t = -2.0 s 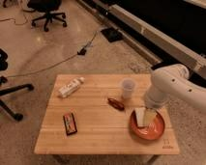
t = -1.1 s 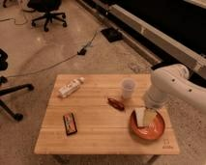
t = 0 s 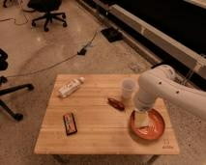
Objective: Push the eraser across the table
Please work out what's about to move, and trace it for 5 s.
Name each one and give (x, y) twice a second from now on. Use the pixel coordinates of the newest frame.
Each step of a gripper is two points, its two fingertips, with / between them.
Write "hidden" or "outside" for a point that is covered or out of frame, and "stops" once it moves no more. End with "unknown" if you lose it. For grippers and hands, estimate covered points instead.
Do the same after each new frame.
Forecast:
robot's right gripper: (134, 102)/(138, 126) (128, 104)/(133, 128) (123, 105)/(128, 129) (120, 106)/(126, 130) (114, 107)/(121, 130) (109, 107)/(117, 130) (103, 109)/(112, 132) (95, 111)/(103, 134) (91, 112)/(100, 134) (89, 113)/(99, 134) (84, 114)/(94, 134)

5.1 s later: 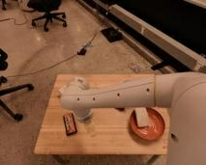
robot's right gripper: (84, 114)/(95, 134) (79, 114)/(89, 134) (76, 115)/(86, 134) (73, 115)/(83, 134) (72, 115)/(83, 134) (72, 116)/(83, 134) (71, 116)/(82, 134) (70, 116)/(81, 134) (68, 118)/(81, 134) (66, 122)/(80, 139) (69, 125)/(81, 141)

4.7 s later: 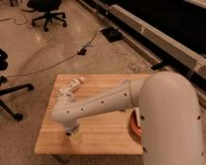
black eraser with orange label: (70, 124) (70, 124) (70, 124) (70, 124) (68, 122) (66, 119) (65, 114) (64, 111) (64, 109) (63, 106) (62, 102)
robot's right gripper: (67, 123)/(80, 140) (71, 127)/(80, 139) (74, 134)/(75, 136) (74, 135)/(75, 137) (72, 134)/(73, 135) (68, 131)/(69, 132) (68, 124)/(68, 125) (67, 121)/(68, 122) (66, 118)/(67, 119) (66, 117)/(67, 117) (64, 111)/(65, 112)

